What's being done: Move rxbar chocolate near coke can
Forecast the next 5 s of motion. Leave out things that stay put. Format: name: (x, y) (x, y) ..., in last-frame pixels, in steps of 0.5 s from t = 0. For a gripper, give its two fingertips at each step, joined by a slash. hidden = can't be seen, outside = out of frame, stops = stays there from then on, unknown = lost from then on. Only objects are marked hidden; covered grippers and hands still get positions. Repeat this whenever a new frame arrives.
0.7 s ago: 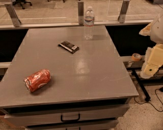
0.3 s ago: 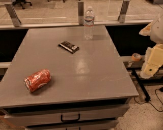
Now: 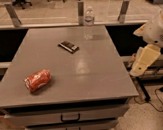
robot gripper: (132, 74)/(134, 33) (107, 70)/(116, 33) (97, 67)/(110, 31) (92, 63)/(108, 30) (82, 57)/(101, 32) (76, 56)/(95, 34) (70, 54)/(88, 36) (68, 53)/(84, 37) (65, 52)/(79, 38) (63, 52)/(75, 39) (62, 52)/(72, 41)

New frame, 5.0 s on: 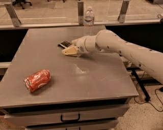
black chocolate rxbar: (69, 47) (67, 47) (69, 47) (76, 47) (79, 49) (74, 55) (66, 66) (63, 71) (63, 74) (63, 75) (63, 75)
robot gripper: (62, 52)/(72, 41) (63, 50)/(70, 43) (66, 49)/(71, 43) (73, 50)/(78, 42) (76, 52)/(80, 43) (72, 58)/(76, 49) (64, 69)/(68, 60) (60, 74)/(64, 65) (60, 76)/(64, 66) (61, 77)/(68, 61) (66, 79)/(80, 46)

